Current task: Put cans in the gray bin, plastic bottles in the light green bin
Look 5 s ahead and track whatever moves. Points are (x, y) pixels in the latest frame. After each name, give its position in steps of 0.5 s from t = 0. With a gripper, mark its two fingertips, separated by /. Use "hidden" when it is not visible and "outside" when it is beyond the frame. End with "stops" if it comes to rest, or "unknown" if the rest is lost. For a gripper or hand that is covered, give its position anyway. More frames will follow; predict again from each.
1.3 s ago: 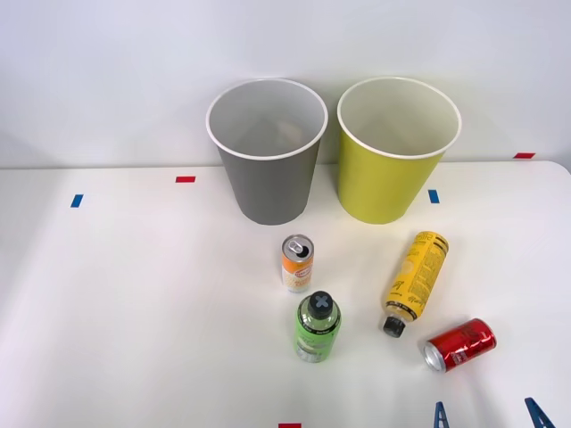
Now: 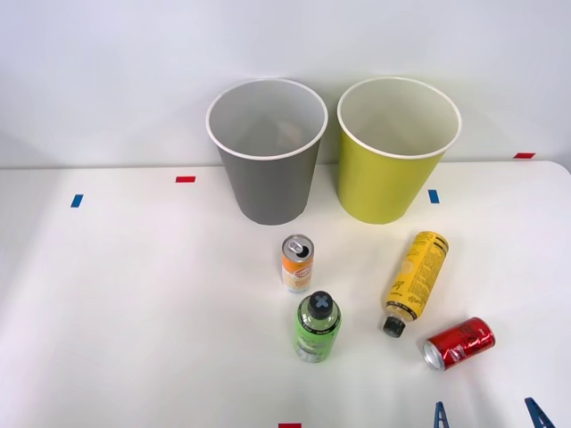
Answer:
robot's right gripper: (444, 407)/(526, 404) (444, 407)/(526, 404) (444, 407)/(526, 404) (444, 407)/(526, 404) (442, 411)/(524, 407) (453, 409)/(533, 409) (463, 356)/(534, 368) (493, 350)/(562, 381) (506, 351)/(554, 410) (485, 323)/(523, 388) (470, 312)/(502, 374)

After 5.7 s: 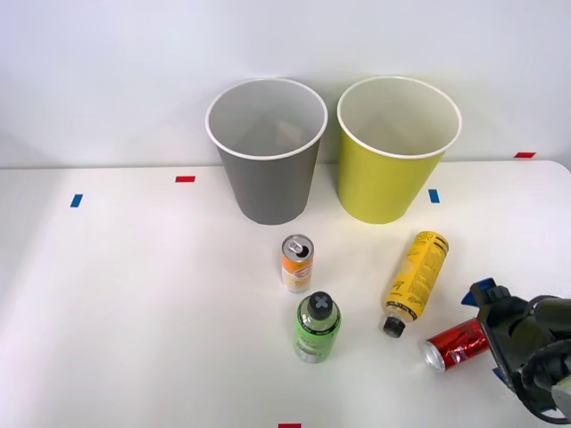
red soda can: (459, 344) (459, 344) (461, 345) (471, 352) (495, 337) (512, 302) (491, 256) (438, 194) (382, 134) (307, 91) (272, 79)
robot's right gripper: (467, 305)/(496, 368) (459, 318)/(490, 380) (451, 323)/(482, 378) (471, 341)/(478, 351) (502, 324)/(504, 324) (512, 281)/(514, 282) (485, 232)/(486, 232) (447, 169)/(448, 169) (369, 106)/(371, 106) (292, 63)/(293, 63) (257, 60)/(261, 59)

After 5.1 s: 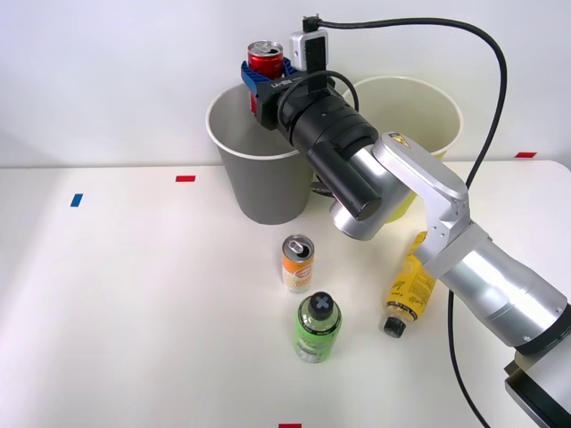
robot's right gripper: (250, 64)/(267, 59) (228, 71)/(282, 49) (269, 86)/(325, 66) (366, 139)/(420, 122) (433, 203)/(487, 185) (453, 263)/(513, 255) (461, 309)/(522, 307) (451, 333)/(515, 330) (453, 334)/(518, 331) (454, 355)/(516, 350) (447, 395)/(512, 386)

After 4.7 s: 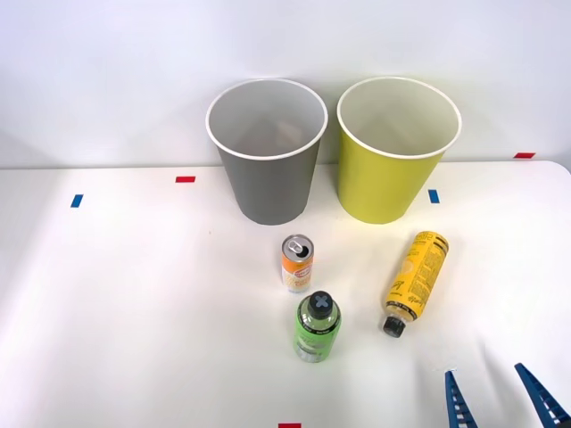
robot's right gripper: (453, 375)/(517, 368) (440, 404)/(506, 393) (427, 413)/(493, 400) stops

